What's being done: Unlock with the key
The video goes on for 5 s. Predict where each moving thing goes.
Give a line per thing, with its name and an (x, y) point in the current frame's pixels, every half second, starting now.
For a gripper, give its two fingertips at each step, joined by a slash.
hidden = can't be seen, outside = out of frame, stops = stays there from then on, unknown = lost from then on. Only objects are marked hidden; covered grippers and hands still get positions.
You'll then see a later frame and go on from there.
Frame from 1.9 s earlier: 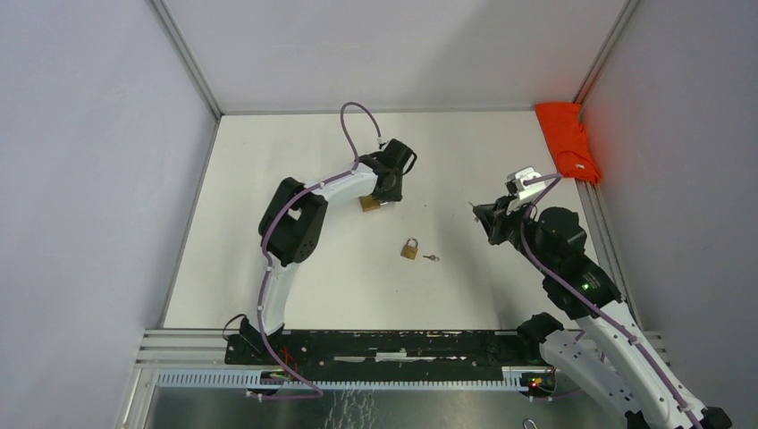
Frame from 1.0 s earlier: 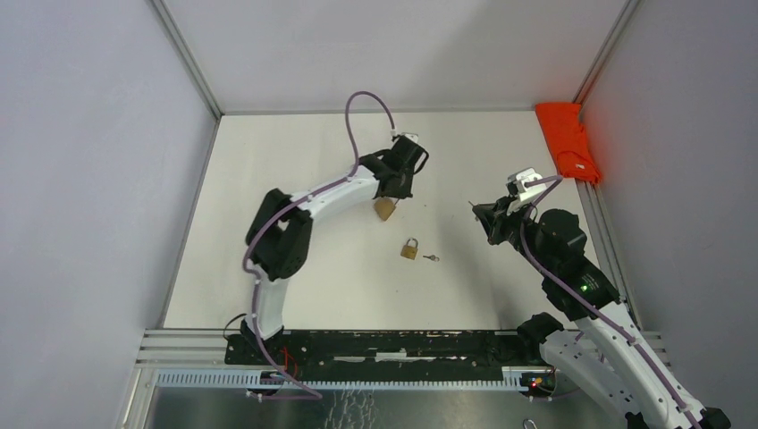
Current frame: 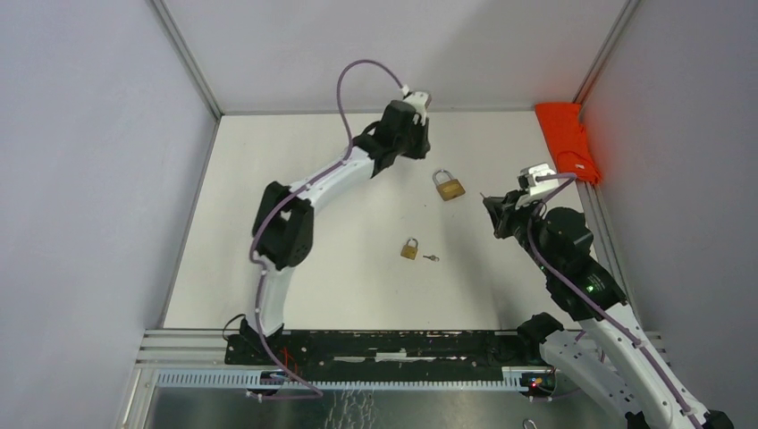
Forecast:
large brass padlock: (448, 185) (448, 185) (448, 185) (447, 186) (437, 187) (414, 194) (404, 193) stops
robot's left gripper: (425, 148)/(428, 149) (424, 176)/(432, 179) (429, 177)/(440, 181) (424, 175)/(437, 179) (408, 186)/(416, 189) (386, 194)/(394, 197) (377, 191)/(386, 194) (391, 189)/(405, 195) (393, 182)/(410, 193) (400, 194)/(421, 202) (389, 198)/(411, 205)

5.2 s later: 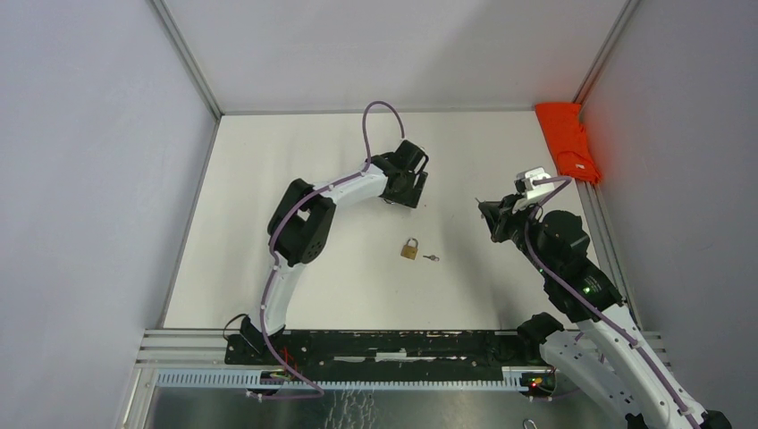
large brass padlock: (400, 194) (383, 187) (383, 187) (383, 187) (383, 187) (380, 192) (376, 201) (381, 212) (389, 218) (392, 221) (407, 216)
silver key on a ring: (478, 203) (477, 203) (475, 203) (478, 203) (478, 205) (472, 207) (462, 210) (441, 228) (417, 236) (406, 225) (414, 219)
robot's left gripper: (387, 197)/(409, 204) (369, 188)/(392, 193) (382, 191)/(407, 193) (379, 190)/(403, 187) (376, 188)/(398, 186) (377, 190)/(392, 189) (372, 204)/(387, 206) (373, 221)/(387, 226) (384, 223)/(396, 230) (384, 222)/(395, 229) (390, 227)/(390, 227)
robot's right gripper: (482, 202)/(482, 202) (480, 203)/(480, 203) (478, 203)/(478, 203) (482, 202)/(482, 202) (482, 206)/(482, 206) (477, 208)/(477, 208) (466, 208)/(466, 208) (444, 231)/(444, 231) (419, 234)/(419, 234) (408, 223)/(408, 223) (413, 222)/(413, 222)

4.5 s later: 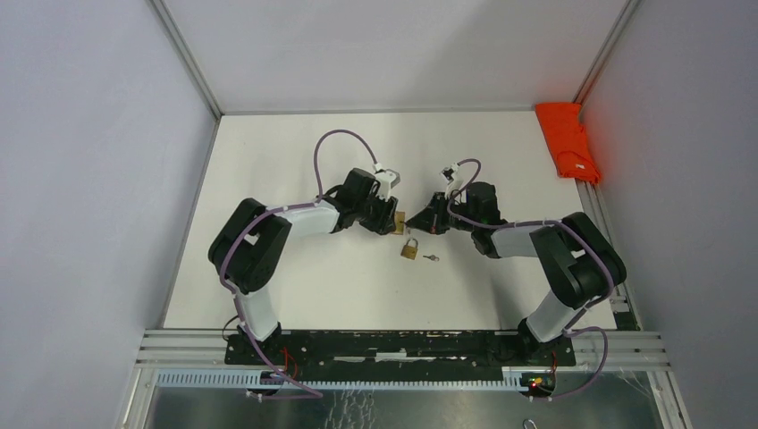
large brass padlock: (392, 222) (408, 216) (412, 216) (412, 217) (412, 217) (412, 217) (412, 217) (412, 217) hidden hidden hidden
silver key on a ring: (405, 224) (415, 219) (448, 199) (481, 180) (486, 183) (486, 183) (487, 184) (487, 184) (483, 188) (477, 196) (459, 211)
robot's left gripper: (384, 222)/(395, 229) (390, 228)/(390, 228) (406, 188)/(421, 192) (400, 215)/(424, 222) (399, 218)/(423, 225) (404, 213)/(429, 219) (409, 216)/(432, 222) (404, 216)/(426, 223) (407, 218)/(424, 223) (407, 219)/(422, 224) (385, 221)/(399, 226)
robot's right gripper: (408, 222)/(408, 222) (414, 221)/(414, 221) (457, 176)/(457, 176) (487, 181)/(487, 181) (490, 183)/(490, 183) (490, 183)/(490, 183) (490, 183)/(490, 183) (490, 183)/(490, 183) (490, 183)/(490, 183) (485, 186)/(485, 186) (462, 213)/(462, 213)

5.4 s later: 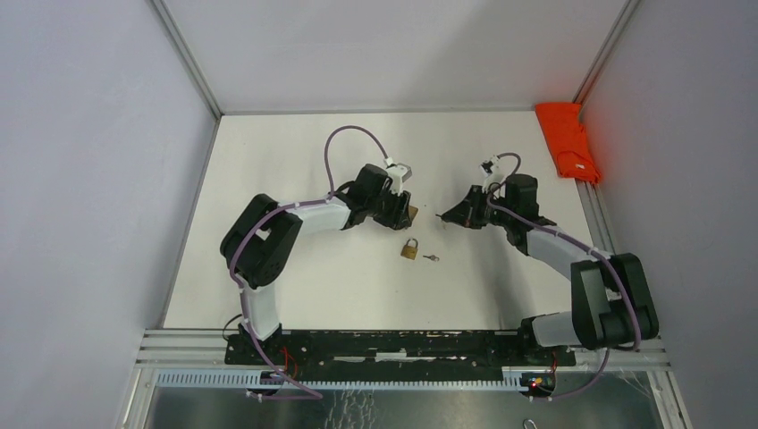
silver key on a ring: (441, 217) (427, 220) (423, 219) (421, 217) (419, 216) (418, 216) (417, 216) (414, 215) (411, 213) stops
robot's right gripper: (443, 216)/(443, 216) (427, 219)/(427, 219) (425, 216)/(425, 216) (423, 215)/(423, 215) (421, 214)/(421, 214) (419, 215)/(419, 215) (419, 214)/(419, 214) (416, 213)/(416, 213) (413, 211)/(413, 211) stops

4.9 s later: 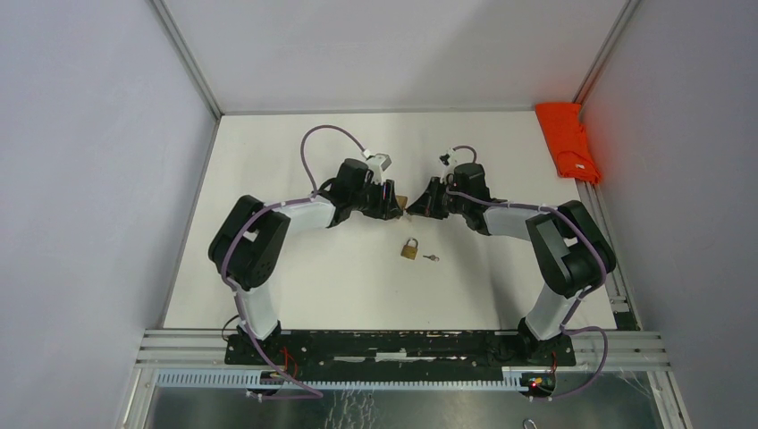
large brass padlock: (396, 203) (394, 201) (391, 200) (391, 200) (395, 221) (397, 233) (397, 233) (397, 233) (397, 230) (392, 222) (383, 215)
silver key on a ring: (406, 212) (405, 211) (403, 209) (404, 209) (402, 209) (410, 204) (421, 205) (430, 210) (429, 216) (424, 221) (421, 219)
robot's left gripper: (392, 210)/(404, 213) (391, 209)/(403, 212) (389, 208)/(401, 210) (387, 208)/(399, 211) (429, 199)/(429, 199) (412, 198)/(412, 198) (395, 217)/(396, 217) (373, 237)/(387, 238) (382, 231)/(385, 231) (379, 222)/(379, 222) (359, 192)/(367, 197)
robot's right gripper: (409, 209)/(409, 209) (408, 208)/(408, 208) (404, 206)/(404, 206) (403, 207)/(403, 207) (400, 206)/(400, 206) (409, 202)/(409, 202) (429, 205)/(429, 205) (433, 209)/(433, 209) (433, 215)/(433, 215) (426, 220)/(426, 220) (421, 216)/(421, 216)

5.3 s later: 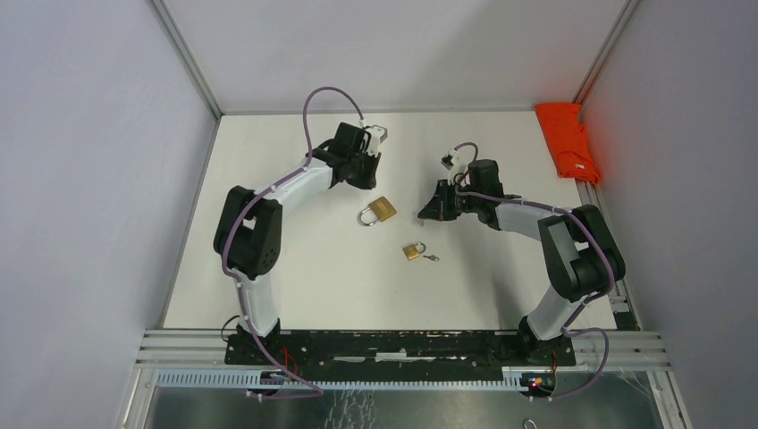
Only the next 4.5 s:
silver key on a ring: (419, 218) (418, 216) (416, 214) (412, 213) (399, 218) (390, 220) stops
robot's left gripper: (375, 185)/(375, 185) (367, 216)/(367, 216) (364, 217)/(364, 217) (363, 202)/(363, 202) (366, 197)/(366, 197) (367, 199)/(367, 199) stops
robot's right gripper: (421, 214)/(421, 214) (421, 213)/(421, 213) (421, 210)/(421, 210) (413, 210)/(413, 210) (403, 216)/(403, 216) (391, 222)/(391, 222) stops

